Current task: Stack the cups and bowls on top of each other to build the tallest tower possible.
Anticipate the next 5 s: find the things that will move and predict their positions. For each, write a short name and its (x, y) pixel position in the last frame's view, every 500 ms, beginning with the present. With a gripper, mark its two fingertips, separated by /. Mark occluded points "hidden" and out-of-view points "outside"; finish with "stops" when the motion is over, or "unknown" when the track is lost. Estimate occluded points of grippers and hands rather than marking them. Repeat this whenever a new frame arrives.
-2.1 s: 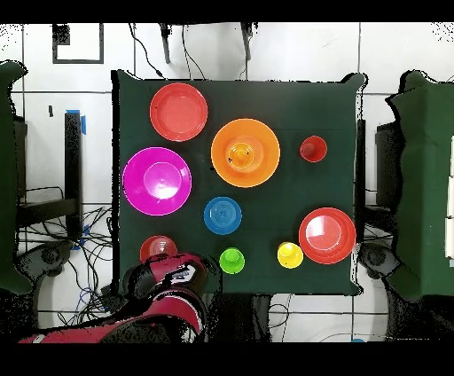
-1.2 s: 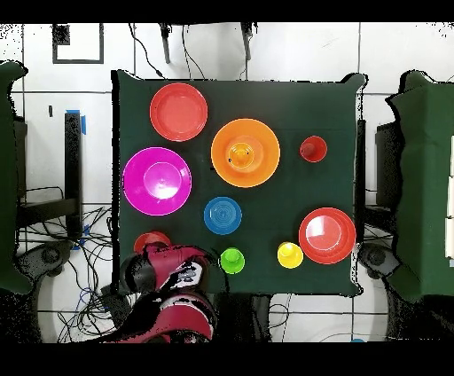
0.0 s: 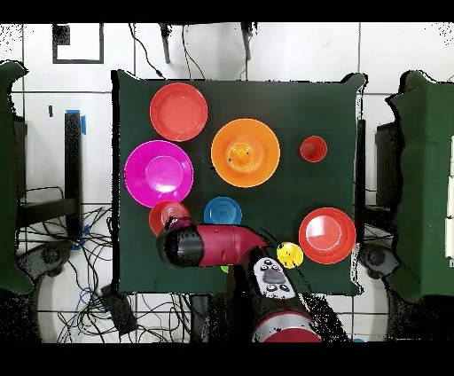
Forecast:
small red bowl: (169, 220) (173, 217) (179, 213) (184, 205) (187, 194) (193, 189) (198, 187) (206, 184) (214, 182) (219, 180) (222, 177)
gripper: (189, 224)/(189, 224) (192, 221)/(192, 221) (200, 220)/(200, 220) (204, 210)/(204, 210) (207, 199)/(207, 199) (211, 194)/(211, 194) (217, 193)/(217, 193) (223, 190)/(223, 190) (231, 186)/(231, 186) (237, 183)/(237, 183) (240, 181)/(240, 181)

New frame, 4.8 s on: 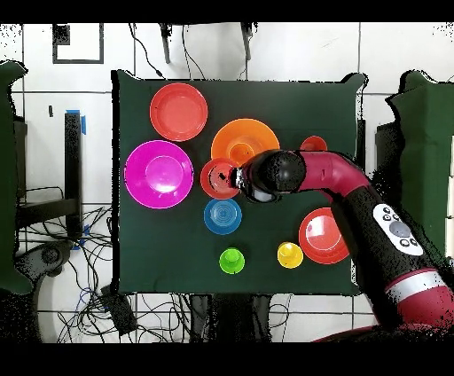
small red bowl: (221, 178) (224, 175) (229, 170) (234, 166) (237, 164) (240, 160) (241, 159) (240, 159) (238, 158) stops
gripper: (239, 182)/(239, 182) (241, 180)/(241, 180) (245, 173)/(245, 173) (251, 168)/(251, 168) (254, 168)/(254, 168) (257, 164)/(257, 164) (258, 162)/(258, 162) (256, 162)/(256, 162) (254, 161)/(254, 161) (254, 160)/(254, 160) (256, 156)/(256, 156)

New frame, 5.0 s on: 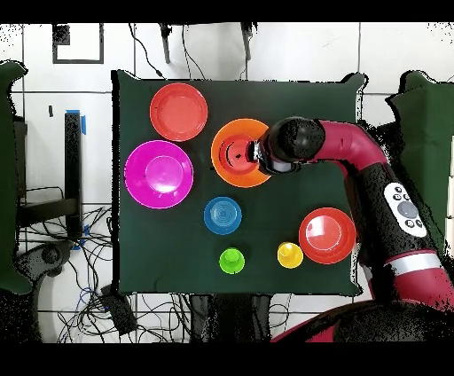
gripper: (256, 156)/(256, 156) (258, 156)/(258, 156) (258, 156)/(258, 156) (251, 155)/(264, 157) (251, 155)/(264, 157) (252, 155)/(265, 157) (252, 154)/(266, 155) (255, 150)/(269, 151) (257, 153)/(271, 154) (259, 151)/(273, 152) (265, 146)/(279, 147)

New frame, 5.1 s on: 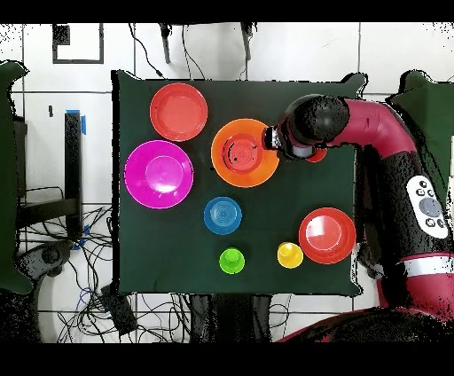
gripper: (266, 145)/(281, 146) (273, 139)/(287, 138) (277, 134)/(290, 133) (278, 136)/(291, 135) (287, 138)/(300, 138) (290, 142)/(303, 141) (295, 145)/(308, 145) (298, 140)/(312, 140) (302, 137)/(316, 136) (300, 138)/(314, 137) (292, 145)/(305, 144)

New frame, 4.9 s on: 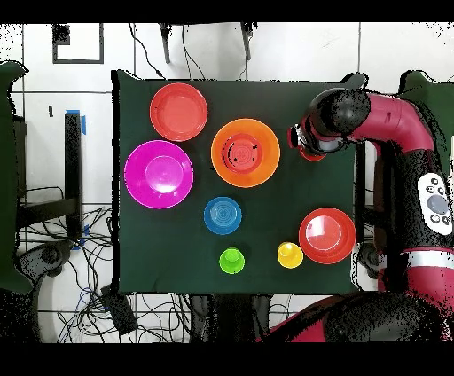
gripper: (293, 143)/(307, 142) (288, 149)/(301, 147) (288, 149)/(302, 148) (288, 149)/(301, 148) (290, 148)/(303, 146) (293, 144)/(306, 143) (294, 143)/(308, 142) (289, 148)/(302, 147) (286, 150)/(300, 149) stops

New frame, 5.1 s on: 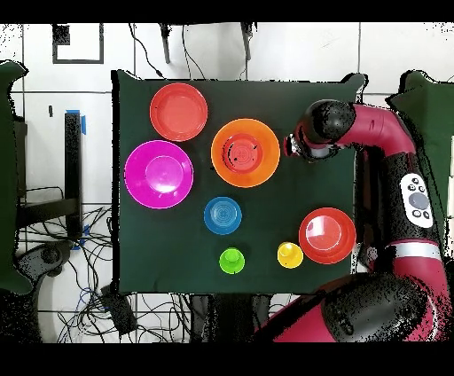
red cup: hidden hidden hidden (322, 149) (323, 144) (322, 134) (314, 126) (299, 125) (290, 130) (283, 133) (278, 137)
gripper: (288, 153)/(301, 151) (290, 154)/(303, 153) (303, 152)/(306, 152) (308, 151)/(308, 151) (310, 148)/(310, 148) (312, 136)/(312, 136) (301, 128)/(301, 128) (286, 129)/(286, 129) (276, 135)/(276, 135) (269, 141)/(269, 141) (264, 144)/(264, 144)

